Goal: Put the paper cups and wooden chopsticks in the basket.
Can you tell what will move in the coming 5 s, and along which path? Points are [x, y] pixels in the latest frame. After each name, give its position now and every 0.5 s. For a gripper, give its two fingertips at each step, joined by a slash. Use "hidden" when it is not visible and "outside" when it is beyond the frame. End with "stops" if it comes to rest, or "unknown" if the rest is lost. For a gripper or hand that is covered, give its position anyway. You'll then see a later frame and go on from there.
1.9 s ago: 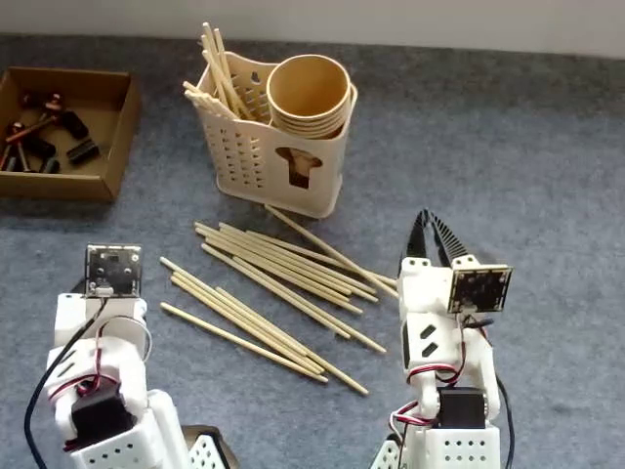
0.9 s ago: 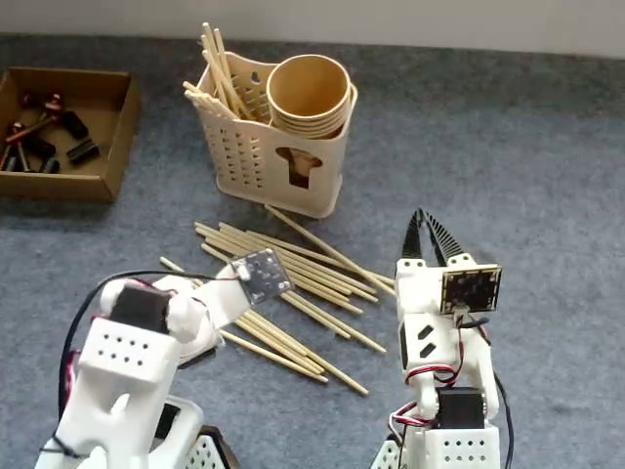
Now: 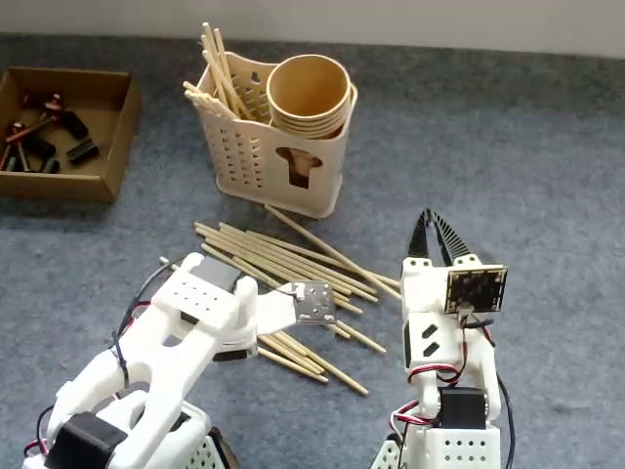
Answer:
wooden chopstick: [244, 342] [244, 342] [244, 342] [231, 352] [221, 360] [224, 357] [219, 334] [197, 258] [182, 153] [178, 88] [192, 69]
wooden chopstick: [246, 325] [246, 325] [246, 325] [246, 324] [246, 323] [244, 327] [238, 339] stops
wooden chopstick: [292, 340] [292, 340] [292, 340] [295, 335] [298, 330] [300, 324] stops
left gripper: [236, 323]/[238, 358] [238, 320]/[241, 356] [240, 329]/[243, 362] [241, 342]/[243, 361] [240, 353]/[242, 361] [234, 351]/[236, 358] [225, 327]/[228, 335] [198, 245]/[205, 251] [177, 138]/[186, 140] [168, 63]/[178, 61] [176, 44]/[186, 42]

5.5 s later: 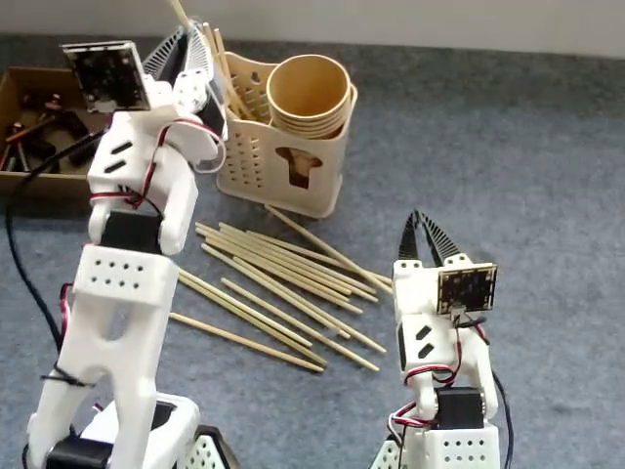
wooden chopstick: [207, 51] [217, 77] [227, 104] [231, 115] stops
left gripper: [185, 25]/[194, 22] [194, 48]/[210, 45] [202, 71]/[226, 68] [211, 115]/[237, 117] [219, 174]/[244, 183] [227, 243]/[241, 262] [236, 302]/[240, 329] [242, 320]/[244, 347] [246, 331]/[248, 355] [247, 333]/[249, 350] [249, 335]/[250, 344]
right gripper: [413, 211]/[418, 210] [413, 211]/[418, 210] [412, 211]/[418, 211] [414, 211]/[419, 211] [416, 211]/[421, 211] [416, 211]/[421, 211] [418, 211]/[423, 211] [427, 211]/[432, 211] [433, 211]/[437, 211] stops

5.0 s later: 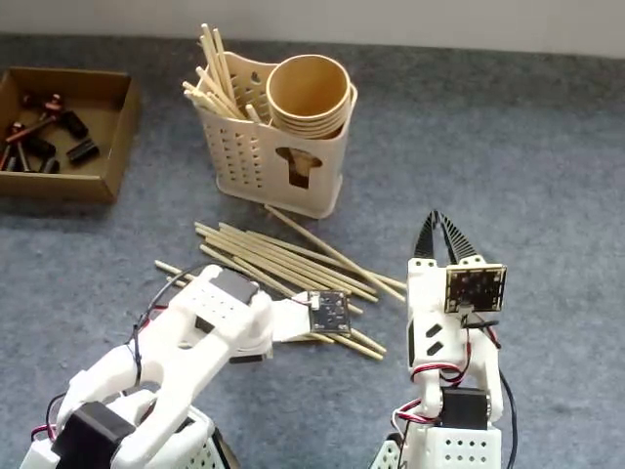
wooden chopstick: [234, 341] [243, 322] [251, 304] [240, 244] [225, 174] [195, 67] [209, 33] [216, 45] [222, 67] [228, 89] [231, 98]
wooden chopstick: [251, 310] [249, 316] [247, 322] stops
left gripper: [249, 335]/[250, 344] [252, 316]/[254, 325] [254, 298]/[257, 307] [242, 235]/[247, 243] [226, 162]/[233, 168] [187, 44]/[196, 42] [193, 0]/[203, 0] [198, 5]/[209, 5] [198, 33]/[216, 32] [198, 60]/[223, 59] [204, 92]/[230, 94]

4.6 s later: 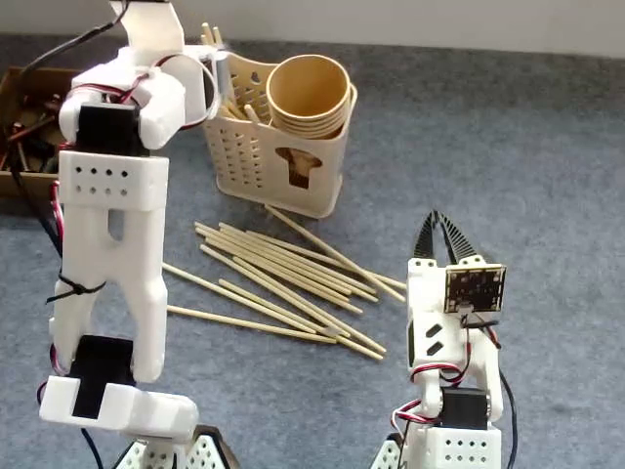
wooden chopstick: [229, 93] [232, 99] [234, 106] stops
wooden chopstick: [246, 323] [246, 323] [246, 323] [246, 323] [246, 323] [246, 323] [246, 323] [245, 326] [241, 333] [238, 314] [239, 279]
left gripper: [198, 65]/[225, 64] [205, 99]/[231, 102] [212, 132]/[237, 139] [219, 172]/[243, 185] [237, 238]/[256, 255] [263, 292]/[277, 314] [276, 309]/[288, 334] [277, 315]/[287, 336] [276, 311]/[280, 320] [260, 295]/[266, 302] [248, 262]/[256, 268]
right gripper: [433, 211]/[437, 211] [434, 211]/[439, 211] [436, 211]/[441, 211] [437, 211]/[442, 211] [445, 212]/[451, 212] [449, 212]/[455, 212] [457, 211]/[462, 211] stops

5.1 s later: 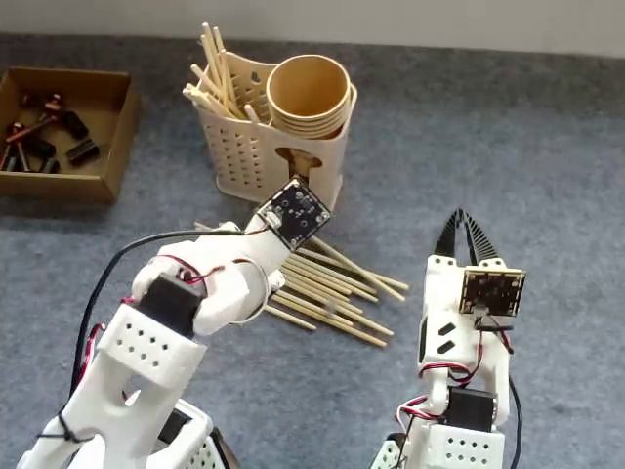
wooden chopstick: [239, 271] [230, 196] [219, 129] [209, 82] [212, 54] [230, 63] [233, 100] [233, 109] stops
left gripper: [246, 254]/[254, 260] [233, 169]/[242, 170] [212, 99]/[223, 99] [203, 50]/[215, 49] [207, 21]/[218, 20] [223, 32]/[235, 31] [210, 68]/[234, 68] [188, 93]/[215, 94] [118, 150]/[142, 149] [104, 215]/[124, 213] [104, 269]/[120, 267]
right gripper: [458, 209]/[463, 209] [458, 209]/[463, 209] [449, 208]/[454, 208] [449, 208]/[454, 208] [449, 208]/[454, 208] [449, 208]/[454, 208] [449, 208]/[454, 208] [448, 208]/[453, 208] [443, 208]/[449, 208] stops

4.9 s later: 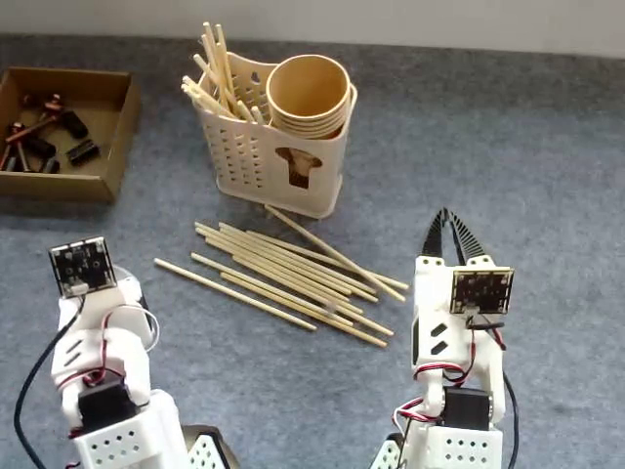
wooden chopstick: [335, 253] [335, 253] [335, 253] [335, 253] [335, 253] [335, 253] [335, 253] [336, 251] [330, 247] [323, 241] [316, 235]
wooden chopstick: [326, 259] [326, 259] [326, 259] [326, 259] [326, 259] [326, 259] [326, 259] [325, 260] [317, 260] [308, 260] [299, 260]
right gripper: [442, 208]/[448, 208] [439, 213]/[445, 213] [402, 249]/[409, 248] [401, 256]/[412, 253] [379, 269]/[397, 259] [359, 267]/[380, 251] [349, 270]/[371, 252] [348, 269]/[365, 254] [348, 266]/[360, 254] [346, 264]/[355, 255] [345, 261]/[351, 255]

